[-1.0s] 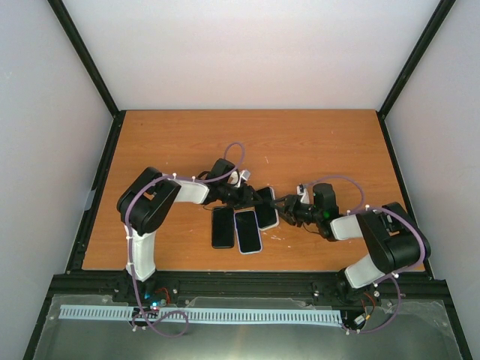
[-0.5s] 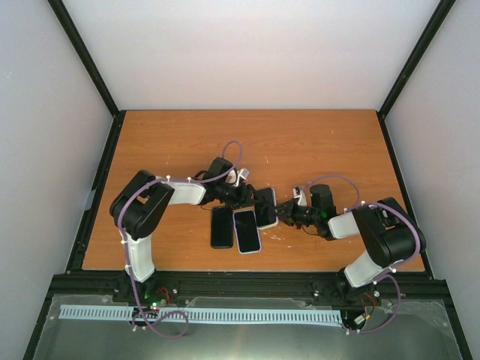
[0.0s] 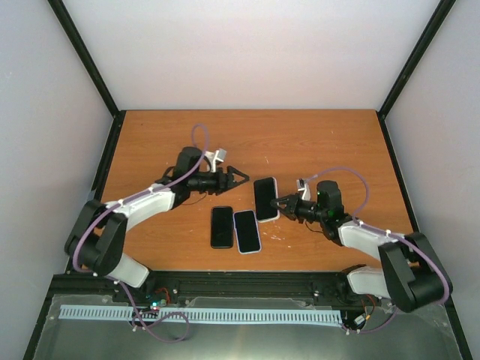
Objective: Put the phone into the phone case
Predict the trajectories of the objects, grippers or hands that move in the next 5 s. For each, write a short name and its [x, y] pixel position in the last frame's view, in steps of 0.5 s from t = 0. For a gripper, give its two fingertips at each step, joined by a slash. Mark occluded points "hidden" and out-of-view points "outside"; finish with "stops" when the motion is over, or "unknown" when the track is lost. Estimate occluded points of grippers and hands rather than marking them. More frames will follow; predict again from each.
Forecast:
phone in pale pink case: [266, 199] [253, 186] [245, 182] [242, 184] [241, 184] [244, 178] [244, 173] [243, 183] [244, 192] [243, 197] [242, 204]
robot's left gripper: [238, 184]/[249, 179] [234, 177]/[238, 174] [234, 177]/[235, 176] [233, 178]/[233, 177] [232, 181]/[233, 180] [235, 189]/[236, 188] [239, 191]/[240, 191] [231, 182]/[233, 183] [229, 174]/[230, 175] [231, 178]/[231, 178] [233, 185]/[233, 186]
robot's right gripper: [271, 202]/[272, 203] [260, 188]/[260, 189] [252, 187]/[251, 188] [250, 187]/[250, 188] [250, 189]/[250, 190] [252, 182]/[252, 182] [252, 177]/[252, 177] [252, 191]/[252, 191] [253, 197]/[253, 197] [254, 199]/[254, 198] [251, 185]/[253, 185]

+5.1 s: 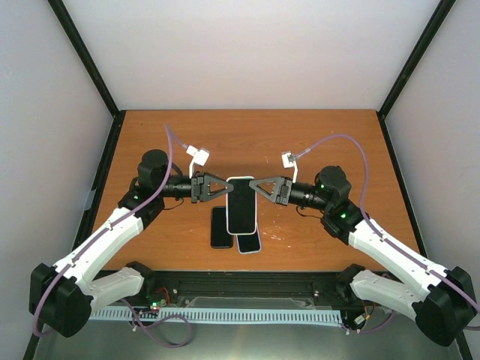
phone in pale pink case: [241, 205] [242, 206] [243, 205] [243, 203] [248, 186] [248, 180] [250, 184] [258, 202] [275, 225] stops
robot's left gripper: [233, 187]/[233, 188] [233, 185]/[234, 186] [235, 185]/[236, 185] [237, 183]/[237, 183] [231, 192]/[235, 192] [231, 191]/[232, 191] [228, 191]/[232, 190] [205, 181]/[224, 181] [195, 180]/[217, 179] [193, 180]/[215, 179] [188, 179]/[212, 178]
robot's right gripper: [250, 183]/[252, 183] [253, 183]/[254, 183] [253, 190]/[255, 189] [253, 194]/[254, 194] [260, 177]/[261, 178] [261, 174]/[261, 174] [259, 173]/[260, 174] [265, 192]/[266, 192] [279, 215]/[281, 216] [281, 213]/[285, 214] [279, 204]/[298, 210]

